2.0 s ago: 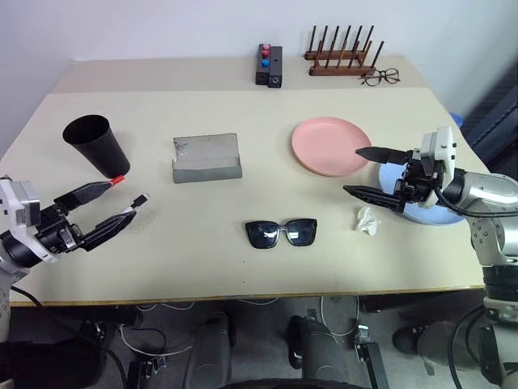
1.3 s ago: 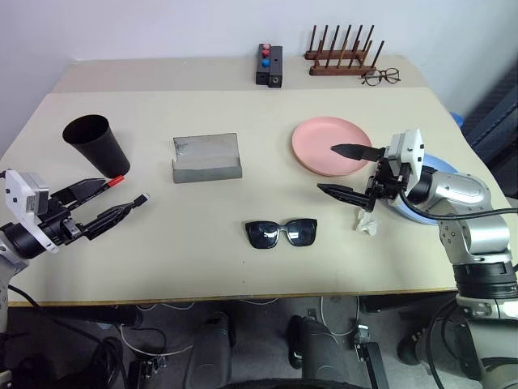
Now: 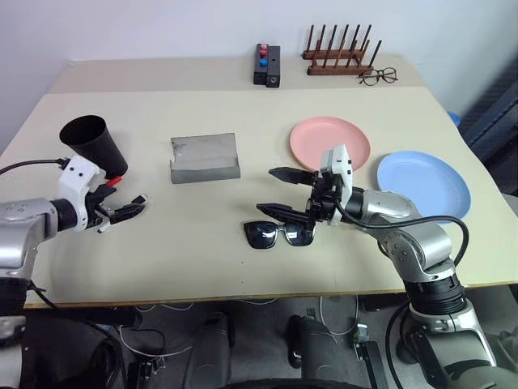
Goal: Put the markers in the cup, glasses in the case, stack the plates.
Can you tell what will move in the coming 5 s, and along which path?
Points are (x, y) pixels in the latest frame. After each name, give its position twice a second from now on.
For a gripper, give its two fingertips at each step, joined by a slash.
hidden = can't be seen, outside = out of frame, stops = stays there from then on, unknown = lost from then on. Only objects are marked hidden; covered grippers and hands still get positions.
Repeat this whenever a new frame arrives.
white marker with black cap: (123, 214) (128, 220) (117, 181) (86, 124) (61, 92) (72, 106) (74, 109) (85, 125) (95, 142) (99, 149) (99, 149)
left gripper: (117, 190)/(145, 207) (144, 207)/(148, 210) (129, 160)/(130, 165) (85, 97)/(90, 100) (53, 66)/(60, 69) (65, 83)/(71, 86) (68, 86)/(74, 89) (55, 112)/(69, 129) (42, 138)/(63, 169) (23, 174)/(56, 203) (61, 176)/(91, 195)
right gripper: (268, 171)/(256, 206) (272, 169)/(259, 204) (273, 170)/(260, 206) (274, 169)/(261, 205) (276, 168)/(261, 203) (284, 169)/(270, 205) stops

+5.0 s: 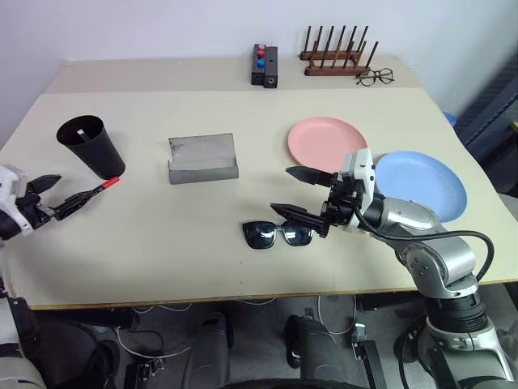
black marker with red cap: (93, 194) (93, 194) (106, 204) (119, 212) (130, 220) (132, 222) (128, 175) (95, 112) (30, 67) (56, 93) (68, 101)
left gripper: (61, 176)/(91, 195) (80, 192)/(109, 200) (91, 210)/(112, 221) (103, 203)/(124, 214) (135, 201)/(154, 214) (145, 206)/(152, 212) (135, 159)/(139, 163) (92, 94)/(97, 97) (16, 48)/(23, 49) (43, 72)/(50, 74) (58, 83)/(65, 85)

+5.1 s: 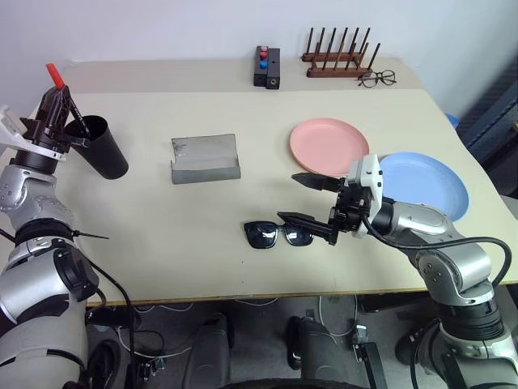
black marker with red cap: (70, 102) (89, 123) (108, 143) stops
gray glasses case: (206, 158) (206, 158) (206, 158) (209, 158) (213, 161) (203, 194) (191, 240) (201, 250) stops
left gripper: (60, 85)/(67, 87) (87, 85)/(106, 96) (139, 98)/(165, 120) (215, 148)/(228, 174) (222, 167)/(230, 184) (212, 203)/(215, 209) (201, 256)/(202, 262) (213, 257)/(212, 276) (233, 220)/(230, 256) (274, 201)/(266, 234) (290, 218)/(280, 245)
right gripper: (291, 176)/(277, 213) (293, 175)/(278, 212) (297, 173)/(282, 209) (317, 170)/(300, 204) (341, 169)/(321, 202) (346, 167)/(326, 200) (346, 170)/(326, 203) (342, 167)/(322, 200) (339, 161)/(319, 195) (339, 161)/(319, 194) (344, 165)/(322, 196)

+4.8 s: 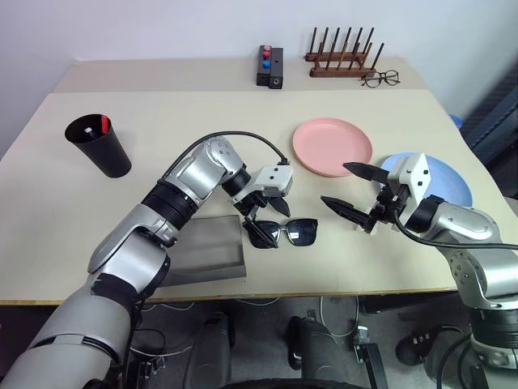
black sunglasses: (281, 233) (285, 233) (289, 232) (260, 221) (219, 218) (197, 229) (196, 245) (199, 259) (202, 262) stops
left gripper: (290, 216)/(278, 248) (290, 222)/(283, 241) (291, 227)/(289, 235) (261, 216)/(261, 222) (220, 212)/(221, 218) (199, 224)/(200, 230) (199, 241)/(199, 247) (201, 257)/(202, 263) (206, 262)/(206, 267) (206, 263)/(207, 269) (205, 245)/(203, 264)
right gripper: (342, 165)/(321, 196) (345, 165)/(323, 196) (348, 165)/(326, 197) (351, 166)/(332, 204) (344, 171)/(331, 218) (336, 177)/(327, 229) (334, 179)/(325, 229) stops

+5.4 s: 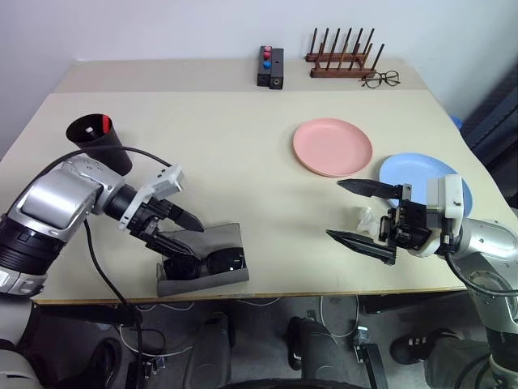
gray glasses case: (201, 260) (201, 260) (201, 261) (202, 264) (202, 267) (202, 270) stops
blue plate: (424, 188) (424, 188) (424, 188) (424, 188) (424, 188) (424, 188) (424, 188) (424, 188) (424, 188) (426, 177) (386, 140)
left gripper: (204, 230)/(200, 259) (202, 210)/(201, 226) (203, 212)/(205, 215) (208, 233)/(209, 236) (212, 248)/(213, 253) (216, 252)/(216, 256) (220, 229)/(221, 240) (226, 194)/(226, 217) (231, 159)/(231, 194) (228, 158)/(229, 193) (218, 152)/(225, 186)
right gripper: (337, 182)/(325, 231) (335, 180)/(324, 228) (333, 178)/(323, 226) (333, 178)/(322, 226) (334, 177)/(322, 224) (336, 176)/(322, 223) (348, 178)/(332, 218) (368, 183)/(349, 212) (388, 187)/(366, 206) (395, 183)/(385, 190) (360, 152)/(355, 155)

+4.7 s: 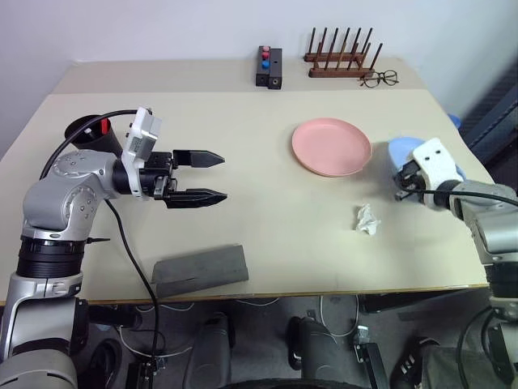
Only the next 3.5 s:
blue plate: (427, 169) (358, 120) (333, 142) (331, 147) stops
crumpled white tissue: (367, 220) (367, 220) (367, 220) (367, 220) (367, 220) (361, 215) (345, 192) (326, 155)
left gripper: (225, 160)/(227, 195) (213, 147)/(224, 180) (212, 156)/(225, 188) (212, 157)/(224, 189) (215, 161)/(225, 193) (218, 163)/(227, 194) (216, 154)/(227, 185) (209, 134)/(227, 163)
right gripper: (398, 174)/(394, 178) (334, 137)/(329, 140) (319, 160)/(314, 164) (334, 157)/(316, 183) (360, 190)/(342, 215) (366, 210)/(354, 225) (360, 185)/(352, 193) (355, 139)/(337, 150)

